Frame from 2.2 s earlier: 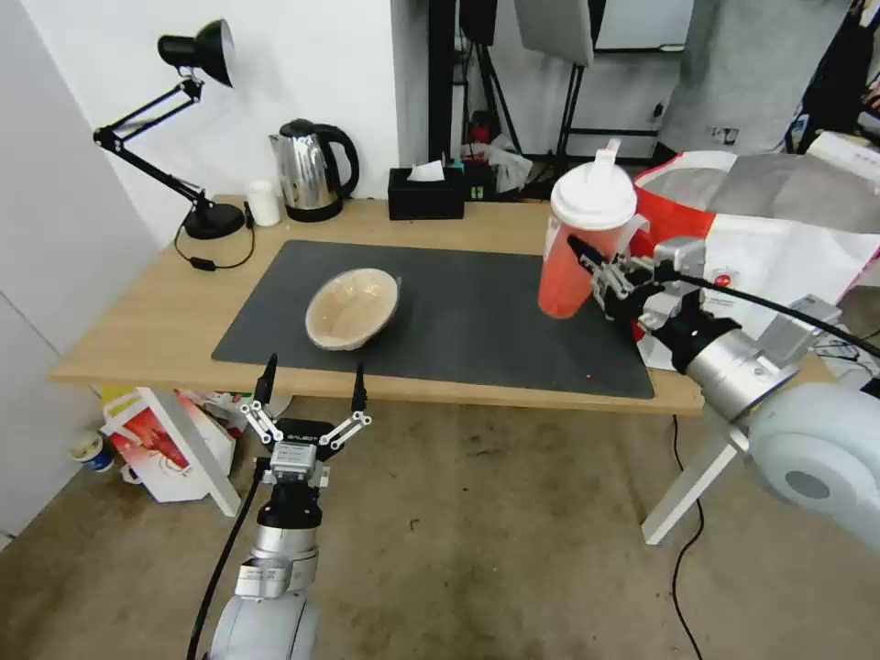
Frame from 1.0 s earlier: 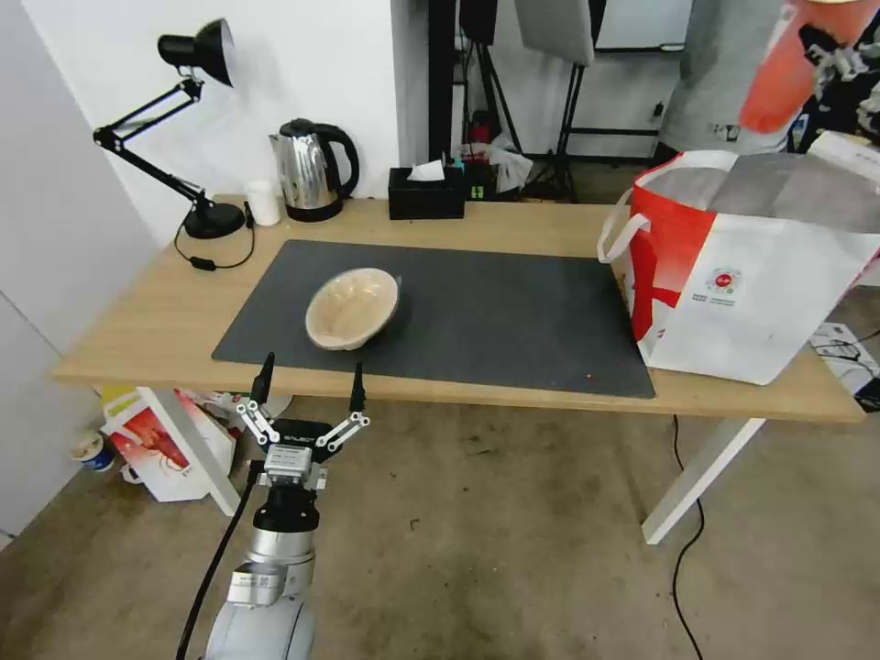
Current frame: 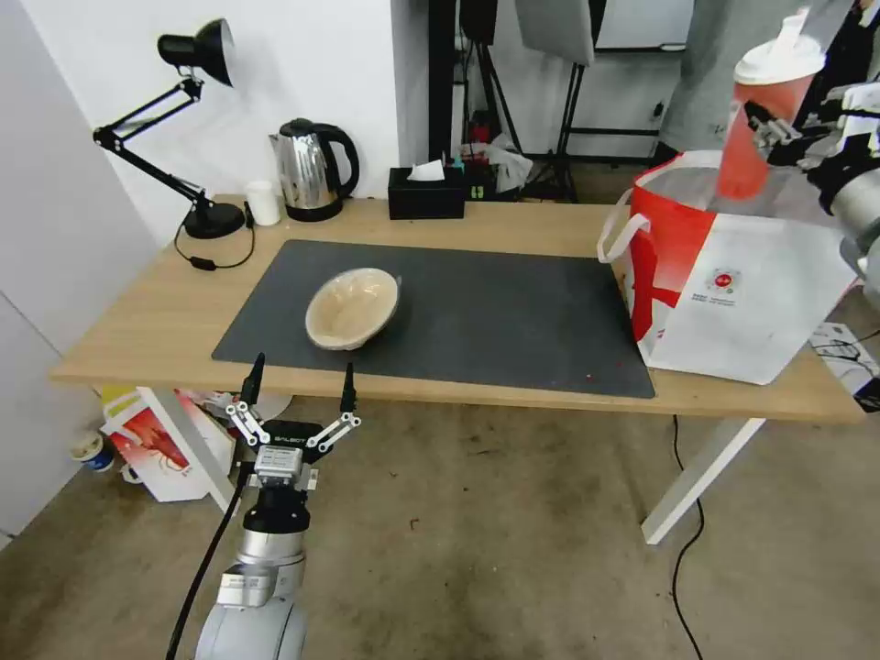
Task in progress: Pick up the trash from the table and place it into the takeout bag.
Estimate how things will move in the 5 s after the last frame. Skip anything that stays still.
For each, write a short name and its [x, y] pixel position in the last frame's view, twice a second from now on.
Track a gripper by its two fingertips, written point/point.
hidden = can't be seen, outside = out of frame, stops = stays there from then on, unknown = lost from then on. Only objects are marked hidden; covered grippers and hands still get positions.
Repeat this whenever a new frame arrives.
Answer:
red cup with white lid: [763, 113] [732, 147] [718, 177] [726, 200] hidden hidden hidden hidden hidden hidden hidden
robot's left gripper: [265, 356]/[349, 365] [263, 355]/[347, 364] [258, 354]/[343, 363] [256, 350]/[342, 359] [253, 346]/[339, 356] [255, 342]/[341, 351] [256, 343]/[342, 351] [252, 343]/[338, 348] stops
robot's right gripper: [775, 101]/[748, 105] [782, 107]/[713, 120] [783, 127]/[704, 142] [822, 141]/[737, 148] [839, 160]/[753, 168] [826, 142]/[738, 155] [730, 117]/[644, 134] [636, 165]/[553, 187] [638, 199]/[553, 214] [676, 271]/[581, 277] [726, 331]/[612, 329]

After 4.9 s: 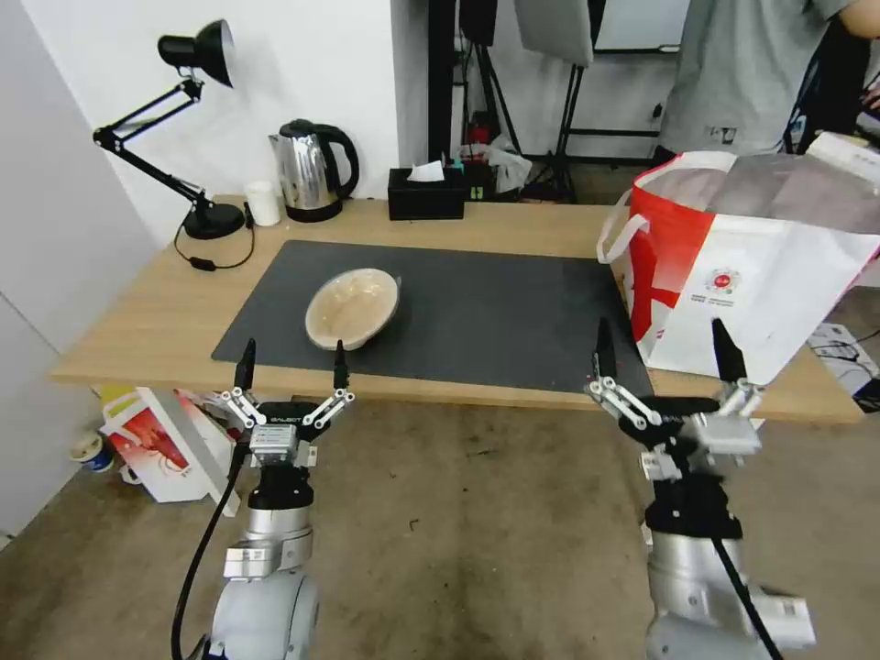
robot's left gripper: [255, 342]/[339, 344] [252, 343]/[336, 345] [250, 342]/[334, 344] [245, 343]/[330, 345] [244, 343]/[329, 344] [244, 345]/[328, 347] [239, 338]/[326, 351] [249, 308]/[322, 350] [263, 301]/[316, 353] [273, 311]/[317, 366] [273, 319]/[314, 373]
robot's right gripper: [719, 325]/[608, 324] [727, 366]/[610, 361] [708, 384]/[594, 382] [682, 395]/[570, 399] stops

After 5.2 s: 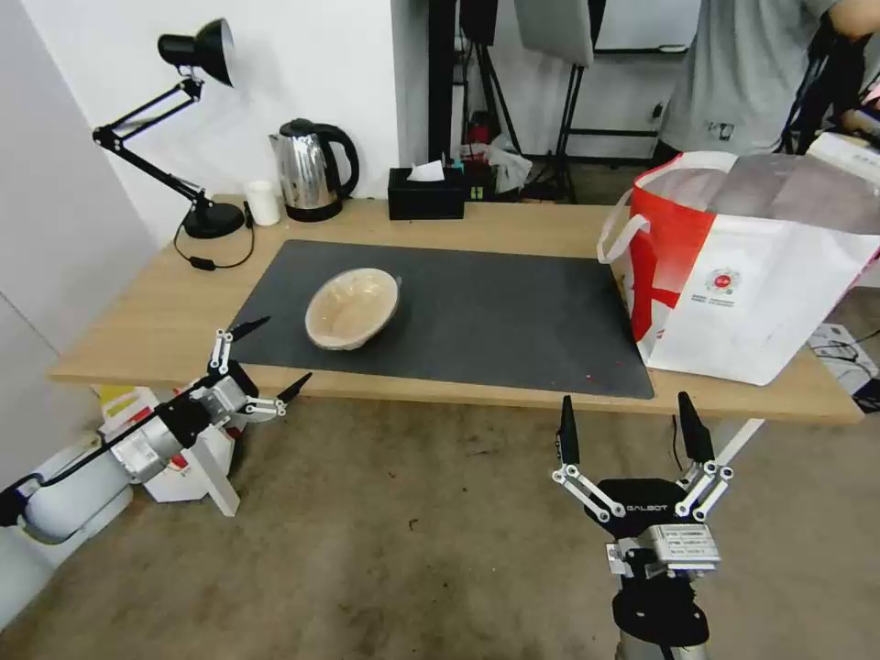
robot's left gripper: [268, 321]/[308, 374] [248, 307]/[290, 359] [251, 304]/[290, 358] [252, 298]/[292, 353] [251, 304]/[286, 362] [245, 302]/[274, 362] [245, 294]/[272, 353] [247, 284]/[274, 343] [245, 278]/[270, 339] [280, 288]/[301, 347] [292, 297]/[310, 355]

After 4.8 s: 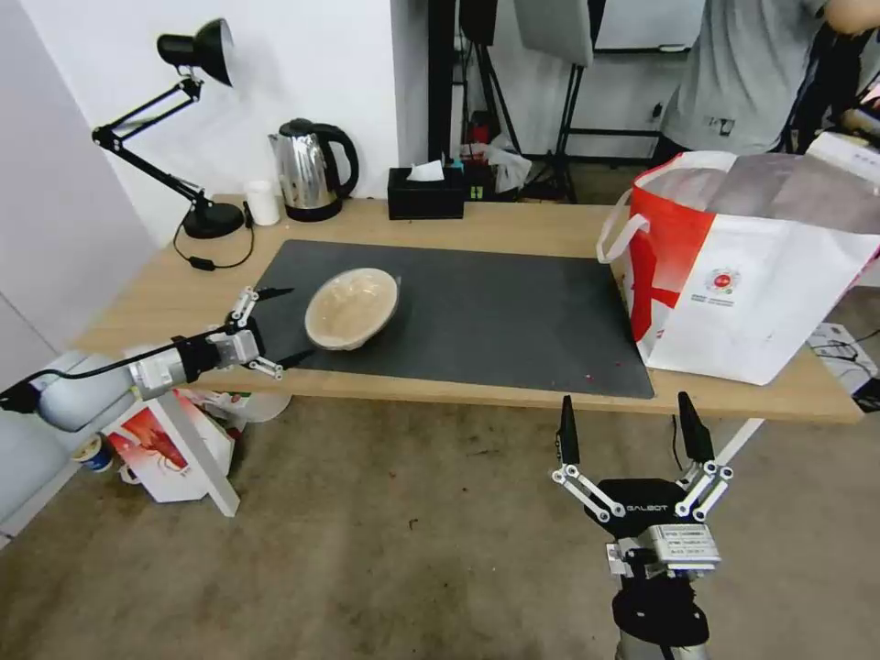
robot's left gripper: [291, 292]/[310, 350] [291, 296]/[309, 353] [295, 298]/[311, 354] [296, 293]/[312, 347] [305, 282]/[320, 337] [320, 287]/[327, 317] [328, 303]/[328, 304] [323, 304]/[323, 304] [310, 303]/[314, 319] [295, 289]/[310, 343] [292, 289]/[310, 351]

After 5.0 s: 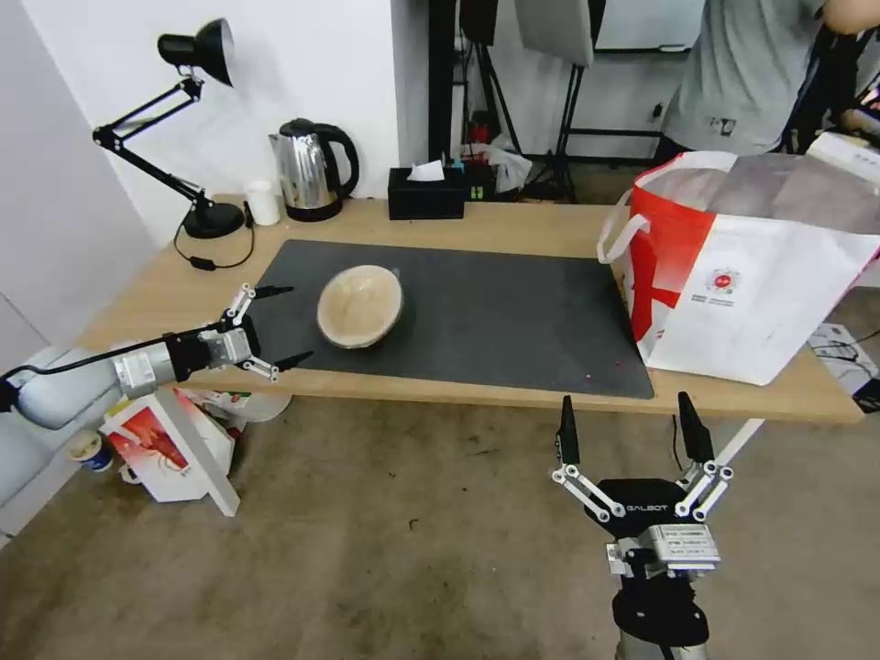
beige disposable bowl: [360, 307] [360, 307] [360, 307] [360, 307] [360, 303] [359, 296] [357, 290] [357, 280] [359, 228] [395, 194] [448, 179]
robot's left gripper: [292, 289]/[310, 351] [299, 287]/[315, 346] [312, 292]/[327, 350] [318, 288]/[331, 344] [326, 287]/[338, 342] [341, 303]/[346, 331] [349, 321]/[349, 322] [347, 314]/[347, 314] [337, 236]/[337, 236] [371, 219]/[371, 220] [433, 203]/[433, 203]

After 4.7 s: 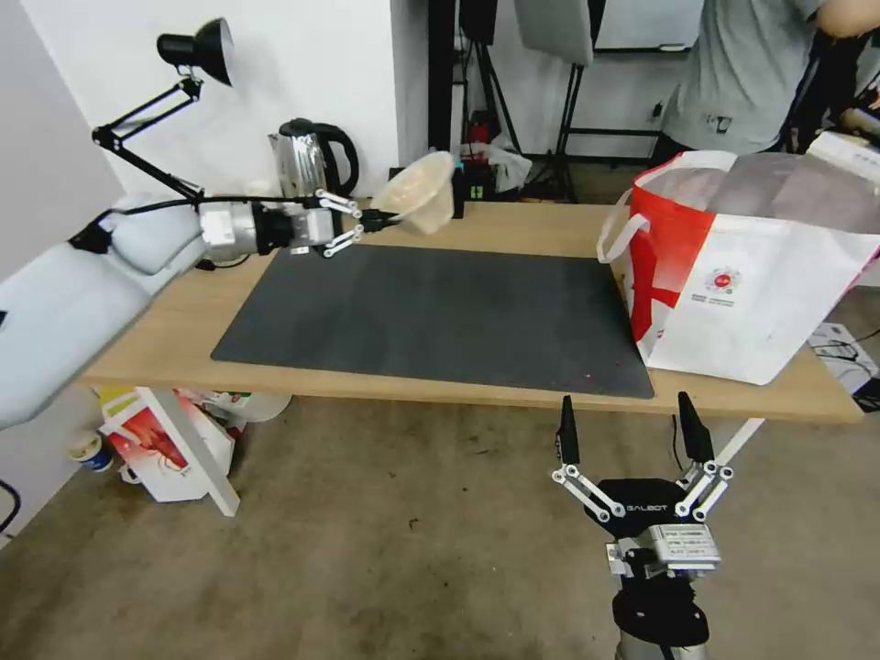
beige disposable bowl: [417, 194] [469, 169] [521, 157] [588, 148] [636, 144] [684, 140] [724, 136] [734, 137] hidden hidden hidden
robot's left gripper: [397, 219]/[397, 219] [451, 192]/[451, 192] [501, 176]/[501, 176] [568, 166]/[568, 166] [603, 146]/[603, 147] [660, 138]/[660, 139] [696, 161]/[696, 161] [704, 159]/[703, 159] [718, 143]/[707, 179] [729, 112]/[705, 193] [661, 69]/[655, 159]

